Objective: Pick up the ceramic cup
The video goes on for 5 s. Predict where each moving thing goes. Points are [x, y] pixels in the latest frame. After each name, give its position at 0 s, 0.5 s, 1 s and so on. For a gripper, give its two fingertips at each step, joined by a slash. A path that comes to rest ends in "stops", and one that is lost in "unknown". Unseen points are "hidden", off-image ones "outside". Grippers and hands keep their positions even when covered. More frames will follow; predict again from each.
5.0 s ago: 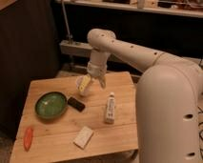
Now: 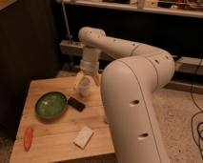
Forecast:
robot's right gripper: [96, 87]/[77, 93] [95, 87]/[77, 93] [100, 83]/[83, 88] [101, 80]/[85, 85] [101, 73]/[85, 82] [98, 75]/[83, 84] [97, 76]/[81, 85] [97, 76]/[82, 85] [97, 79]/[82, 89] [95, 81]/[82, 90] [93, 83]/[83, 90]

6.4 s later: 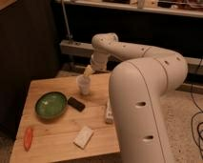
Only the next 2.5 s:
white cup: [84, 85] [84, 85] [84, 85] [85, 85] [88, 84] [90, 83]
robot's right gripper: [101, 71]/[85, 78] [101, 72]/[85, 79] [101, 74]/[86, 81] [98, 77]/[88, 82] [93, 80]/[92, 81] [94, 78]/[93, 79]

